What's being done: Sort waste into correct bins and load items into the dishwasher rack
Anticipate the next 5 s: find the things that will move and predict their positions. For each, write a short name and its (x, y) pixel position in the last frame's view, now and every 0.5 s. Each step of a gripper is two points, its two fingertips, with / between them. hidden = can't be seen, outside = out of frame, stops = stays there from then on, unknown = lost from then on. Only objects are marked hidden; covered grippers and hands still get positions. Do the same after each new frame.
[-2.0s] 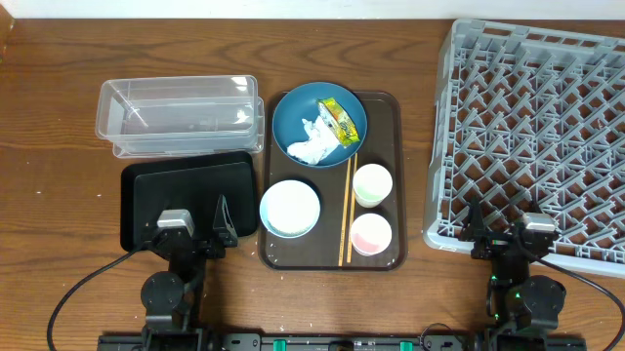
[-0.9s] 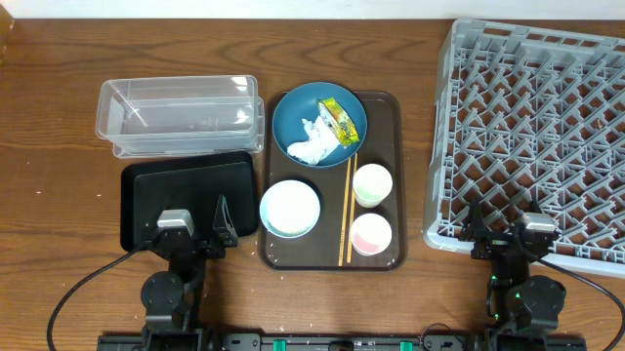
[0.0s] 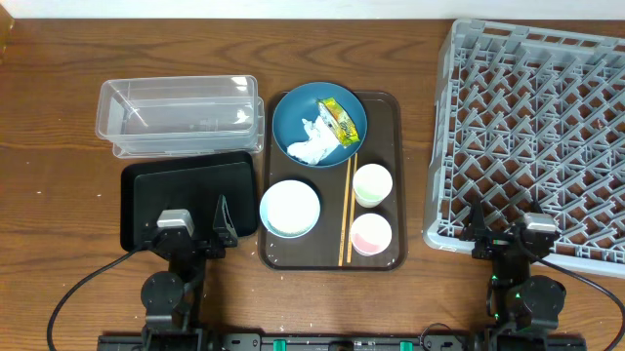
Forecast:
yellow snack wrapper: (338, 121) (338, 121) (338, 121) (338, 121) (338, 121) (345, 117) (320, 113) (218, 68) (214, 111) (212, 119) (211, 119)
crumpled white napkin: (314, 138) (314, 138) (314, 138) (314, 138) (314, 140) (323, 145) (319, 143) (314, 137) (314, 137) (295, 117) (270, 91)
robot's left gripper: (172, 201)/(222, 198) (171, 193)/(221, 184) (182, 160)/(232, 150) (250, 111)/(295, 110) (309, 127)/(344, 123) (333, 134)/(352, 132) (312, 129)/(313, 129) (220, 93)/(221, 92) (209, 102)/(231, 93) (296, 125)/(322, 131) (304, 144)/(305, 145)
robot's right gripper: (473, 193)/(526, 200) (487, 168)/(541, 181) (481, 148)/(536, 157) stops

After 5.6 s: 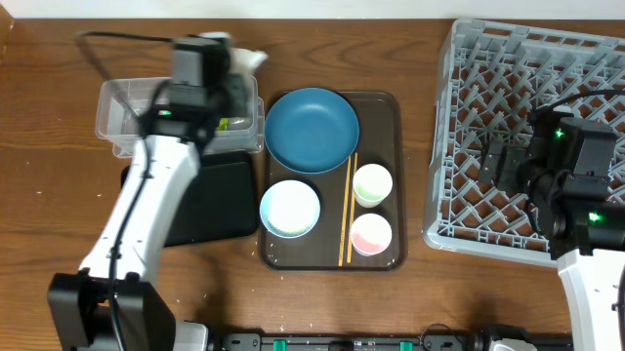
yellow snack wrapper: (209, 119) hidden (195, 118) stops
crumpled white napkin: (240, 60) (210, 117) (210, 117) (210, 117) (210, 117) hidden (210, 117) (210, 117) (210, 117) hidden hidden
pink cup: (370, 234) (370, 234) (370, 234) (363, 233) (352, 230) (347, 101) (389, 118) (397, 120) (435, 124) (590, 139) hidden
robot's left gripper: (225, 85)/(226, 85) (187, 101)/(210, 96) (294, 169)/(315, 171) (341, 221)/(361, 230) (338, 227)/(339, 227) (329, 98)/(330, 98) (373, 122)/(374, 122) (384, 130)/(384, 130) (332, 136)/(342, 133) (258, 125)/(277, 124) (253, 125)/(272, 124)
robot's right gripper: (479, 145)/(534, 153) (479, 145)/(534, 153) (479, 145)/(534, 153) (479, 145)/(534, 153) (480, 145)/(535, 153) (429, 122)/(471, 105) (394, 143)/(406, 104) (395, 136)/(400, 113) (421, 125)/(440, 116) (584, 146)/(616, 161) outside

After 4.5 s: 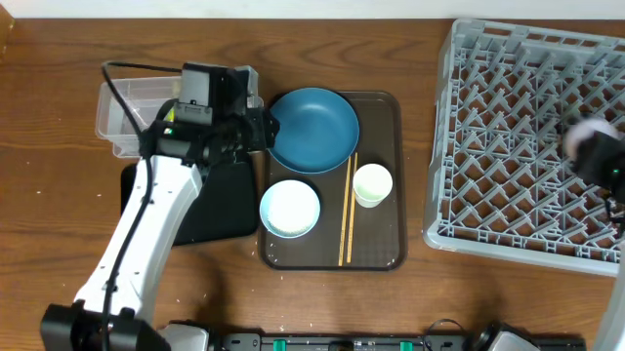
pink cup: (590, 139) hidden hidden (620, 213) (620, 213) (620, 213) (620, 213) (620, 213) hidden hidden (620, 213)
pale green cup: (372, 185) (372, 185) (372, 185) (372, 185) (369, 178) (357, 147) (359, 138) (361, 130) (407, 114) (499, 118) (607, 159)
robot's left gripper: (258, 125)/(277, 124) (253, 125)/(272, 124) (259, 128)/(286, 128) (317, 158)/(342, 165) (356, 186)/(360, 188) (332, 116)/(333, 116) (347, 122)/(348, 122) (352, 128)/(353, 128) (338, 130)/(348, 129) (248, 129)/(273, 126) (237, 132)/(263, 128)
robot's right gripper: (584, 146)/(616, 161) outside (619, 166)/outside (556, 122)/(598, 151) (514, 121)/(559, 142) (480, 120)/(518, 124) (381, 146)/(396, 108) (362, 144)/(367, 116) (373, 129)/(384, 107) (533, 113)/(566, 118) (595, 163)/(623, 178)

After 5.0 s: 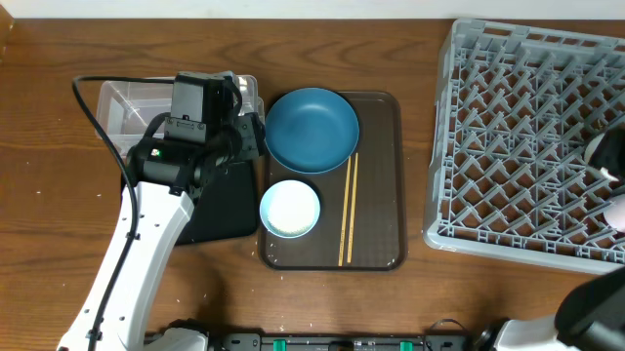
dark blue plate: (311, 131) (311, 131) (311, 131) (311, 131) (313, 130) (349, 108) (524, 15) hidden hidden hidden hidden
pale green cup: (607, 156) (604, 178) (599, 180) hidden (599, 180) (599, 180) hidden (599, 180) stops
robot's left gripper: (237, 132)/(264, 128) (237, 132)/(263, 129) (234, 144)/(264, 140) (234, 164)/(264, 159) (235, 165)/(265, 161) (235, 165)/(265, 160) (235, 161)/(265, 157) stops
robot's right gripper: (595, 159)/outside (594, 172)/outside (565, 119)/(606, 147) (403, 86)/(444, 85) (354, 135)/(369, 134) (390, 93)/(390, 93) outside outside outside outside outside

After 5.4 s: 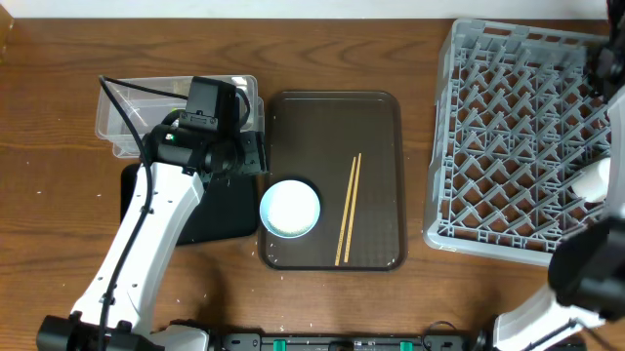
light blue bowl: (290, 209) (290, 209) (290, 209) (289, 207) (286, 203) (250, 186) (213, 177) (212, 184) (214, 183) (213, 182) (224, 177)
white rice: (290, 208) (290, 208) (290, 208) (289, 206) (286, 204) (247, 189) (203, 193) (198, 216) (205, 214) stops
robot's left gripper: (235, 159)/(266, 155) (235, 159)/(266, 155) (257, 174)/(287, 171) (306, 199)/(333, 201) (317, 206)/(318, 206) (272, 170)/(273, 170) (215, 168)/(216, 167) (207, 167)/(207, 166) (206, 164)/(206, 163) (205, 164)/(205, 164) (225, 166)/(225, 166)
robot's right gripper: (599, 58)/outside (458, 83)/(495, 77) (395, 120)/(430, 114) (398, 119)/(433, 113) (398, 119)/(433, 113) (401, 119)/(436, 113) (401, 119)/(437, 113) (402, 119)/(438, 113) (402, 119)/(438, 113) stops

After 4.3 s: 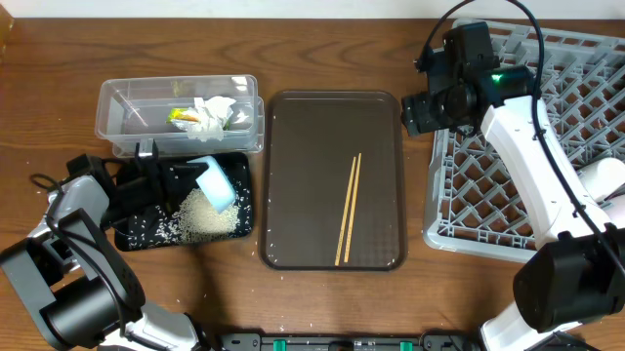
light blue bowl: (212, 183) (214, 179) (251, 172) (302, 158) (314, 156) (312, 153) (314, 154) (395, 91) hidden (605, 80) (580, 82)
robot's left gripper: (206, 166)/(206, 165) (206, 163)/(206, 162) (270, 164)/(271, 164) (325, 153)/(327, 153) (295, 157)/(318, 158) (232, 175)/(257, 170) stops
robot's right gripper: (403, 120)/(438, 113) (407, 119)/(443, 114) (407, 120)/(443, 114) (406, 115)/(442, 109) (384, 112)/(422, 103) (342, 136)/(367, 128) (331, 156)/(342, 154) (381, 110)/(381, 110) (579, 25)/(579, 25) outside (584, 95)/(589, 93)

